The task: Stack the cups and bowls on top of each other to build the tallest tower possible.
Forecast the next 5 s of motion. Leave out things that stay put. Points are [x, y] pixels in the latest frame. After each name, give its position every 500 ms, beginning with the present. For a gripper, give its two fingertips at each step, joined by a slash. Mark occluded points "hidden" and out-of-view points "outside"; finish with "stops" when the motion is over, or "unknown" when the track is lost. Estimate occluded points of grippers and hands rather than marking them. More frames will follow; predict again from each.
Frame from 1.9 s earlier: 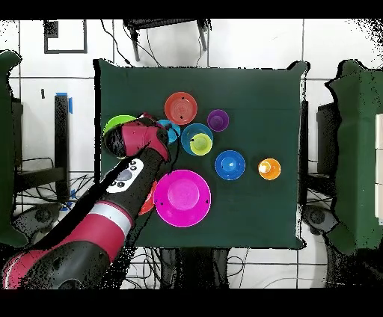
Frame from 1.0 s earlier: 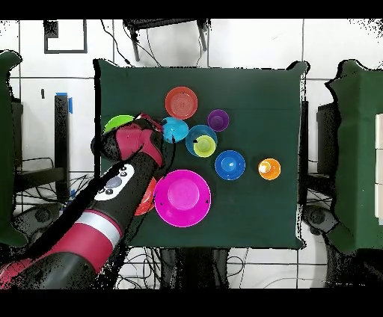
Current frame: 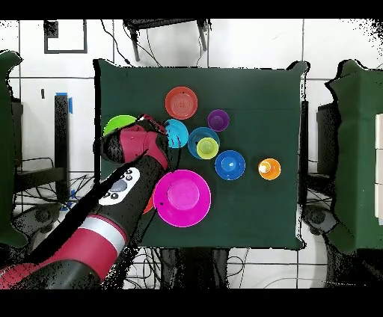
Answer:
light blue cup: [174, 133] [171, 133] [171, 135] [173, 134] [181, 130] [182, 132] [179, 133] [182, 135] [194, 137] stops
gripper: [167, 121]/[167, 121] [165, 119]/[165, 119] [165, 121]/[165, 121] [167, 120]/[167, 120] [176, 116]/[176, 116] [177, 117]/[177, 117] [174, 119]/[174, 119] [172, 121]/[172, 121] [188, 125]/[188, 125] [191, 126]/[191, 126] [186, 128]/[186, 128]

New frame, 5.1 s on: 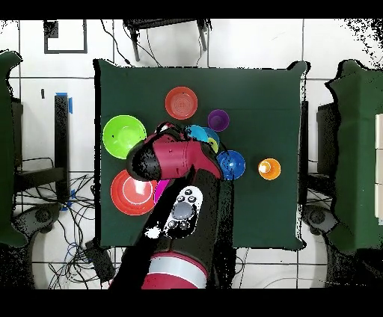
light blue cup: [193, 140] [200, 139] [205, 138] [203, 139] [202, 140] [205, 145] [206, 150] stops
gripper: [186, 128]/[186, 128] [192, 127]/[192, 127] [199, 126]/[199, 126] [194, 126]/[194, 126] [193, 126]/[193, 126] [198, 134]/[198, 134] [199, 140]/[199, 140] stops

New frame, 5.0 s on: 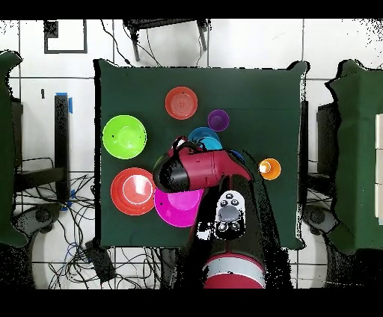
gripper: [199, 142]/[199, 142] [193, 136]/[204, 142] [194, 132]/[204, 137] [194, 130]/[205, 136] [198, 130]/[209, 138] [187, 138]/[198, 150] [156, 120]/[171, 130] [160, 119]/[173, 127] [166, 124]/[178, 130] [171, 129]/[182, 135] [172, 126]/[183, 132]

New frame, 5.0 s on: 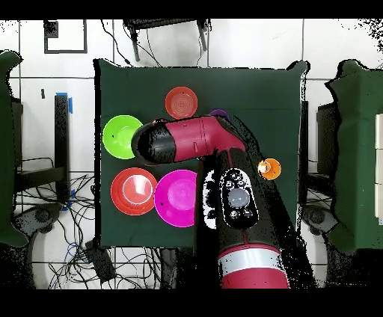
gripper: [172, 126]/[183, 132] [172, 123]/[184, 129] [172, 123]/[184, 129] [188, 126]/[199, 132] [231, 130]/[241, 138] [235, 136]/[244, 143] [224, 140]/[234, 147] [232, 137]/[242, 144] [253, 133]/[263, 141] [231, 129]/[242, 135] [213, 129]/[223, 134]

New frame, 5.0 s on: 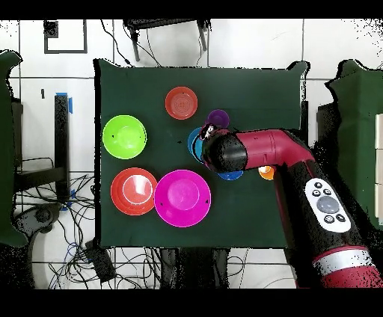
gripper: [213, 129]/[223, 134] [227, 130]/[237, 136] [227, 126]/[238, 132] [222, 126]/[232, 132] [223, 127]/[234, 133] [223, 130]/[233, 136] [221, 133]/[231, 139] [218, 135]/[229, 140] [218, 135]/[228, 141] [224, 133]/[234, 139] [241, 127]/[251, 134]

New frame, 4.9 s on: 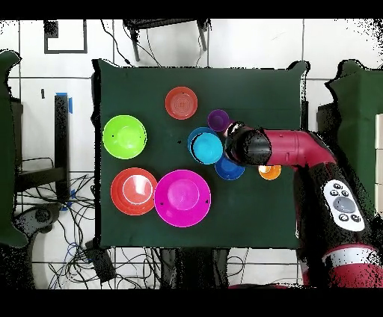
gripper: [239, 128]/[249, 135] [244, 124]/[253, 131] [240, 121]/[250, 128] [240, 120]/[250, 127] [246, 114]/[256, 122] [250, 105]/[260, 112] [246, 101]/[256, 109] [240, 100]/[250, 108] [238, 100]/[248, 107] stops

